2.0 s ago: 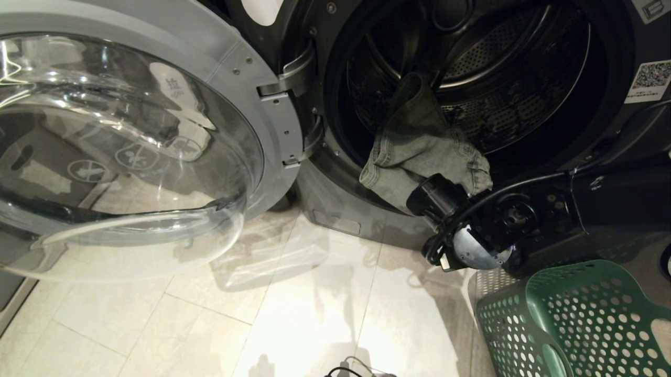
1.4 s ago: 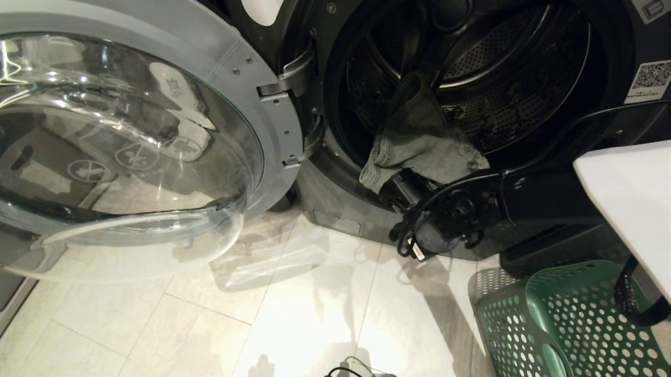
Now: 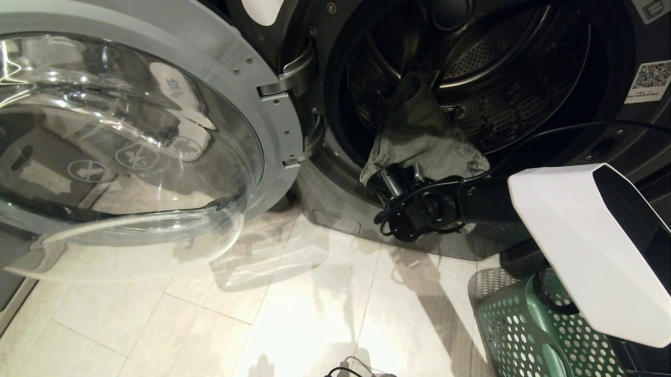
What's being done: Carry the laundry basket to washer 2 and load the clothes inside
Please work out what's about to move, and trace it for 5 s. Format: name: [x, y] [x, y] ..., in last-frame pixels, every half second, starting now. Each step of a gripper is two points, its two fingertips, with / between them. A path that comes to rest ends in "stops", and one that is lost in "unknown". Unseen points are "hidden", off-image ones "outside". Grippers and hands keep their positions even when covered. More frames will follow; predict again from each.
robot's right gripper: [428, 212]/[465, 199] [445, 207]/[448, 206] [449, 194]/[451, 194] [448, 163]/[451, 163] [465, 150]/[468, 150] [466, 147]/[475, 150] [459, 130]/[493, 148] [446, 144]/[489, 168] [430, 201]/[469, 213] [451, 213]/[453, 214] [442, 217]/[444, 218]

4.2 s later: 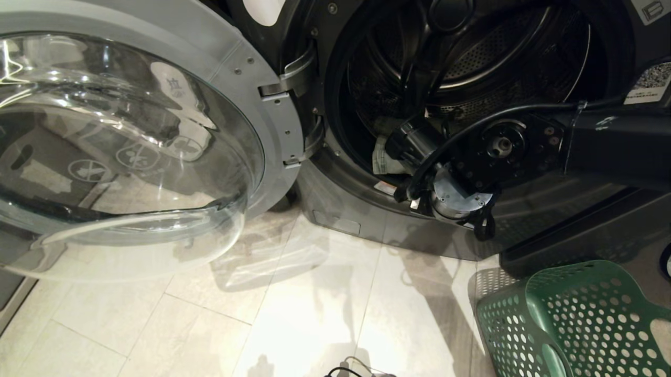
olive green garment: [421, 143] [421, 143] [421, 143] [422, 143] [427, 138] [432, 134] [434, 132] [431, 135] stops
robot's right gripper: [433, 206]/[457, 213] [454, 224]/[456, 224] [431, 199]/[433, 199] [411, 185]/[413, 185] [417, 165]/[418, 165] [436, 124]/[438, 125] [447, 110]/[448, 111] [450, 105]/[452, 106] [441, 166]/[443, 166] [452, 173]/[454, 174] [455, 148]/[456, 149]

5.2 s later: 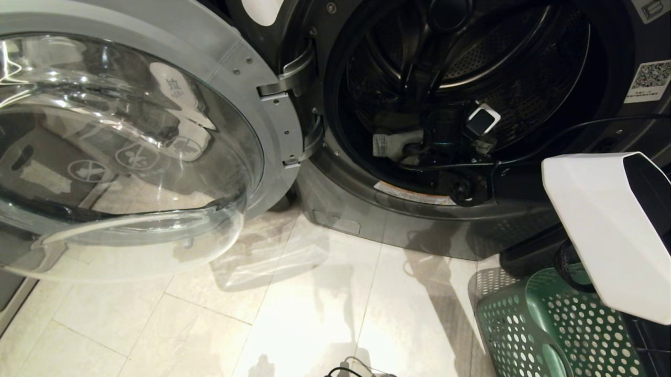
robot's right gripper: [456, 140]/[457, 141] [456, 135]/[457, 136] [446, 134]/[447, 134] [442, 132]/[443, 133] [440, 135]/[441, 136] [440, 137]/[441, 138] [440, 131]/[441, 132] [436, 119]/[437, 120] [432, 92]/[434, 93] [430, 80]/[432, 81] [433, 120]/[434, 121]

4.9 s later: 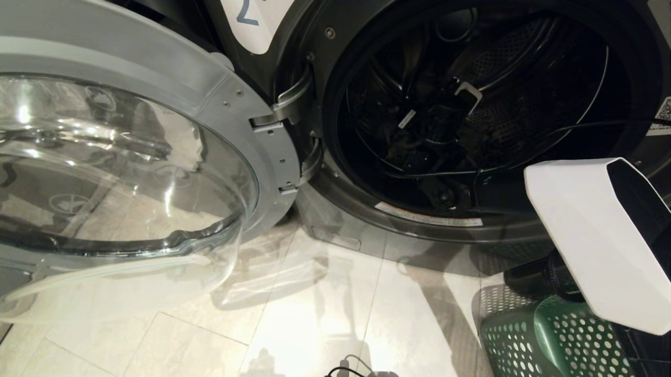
robot's right gripper: [432, 114]/[433, 115] [445, 128]/[447, 129] [447, 176]/[449, 177] [520, 231]/[523, 232] [620, 317]/[623, 316] outside outside outside outside outside outside

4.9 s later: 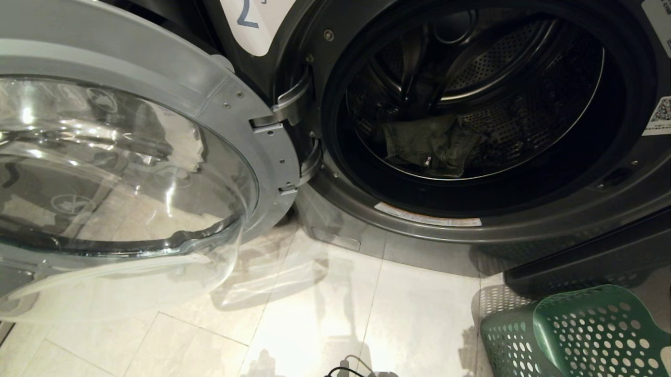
olive green garment: [432, 145] [430, 148] [424, 162] [416, 179] [410, 187] [389, 185] [352, 185] [342, 184] [342, 184] [342, 191] [343, 200]

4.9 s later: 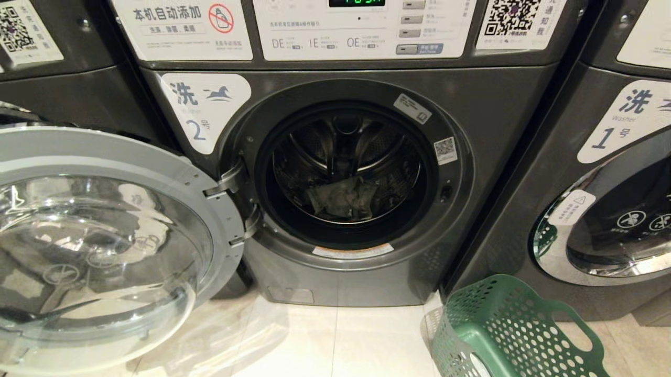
olive green garment: [343, 198] [343, 211] [343, 223] [343, 234] stops
robot's left gripper: outside outside outside outside outside outside outside outside [11, 132]/[12, 131] [43, 150]/[44, 149] [56, 164]/[57, 163]

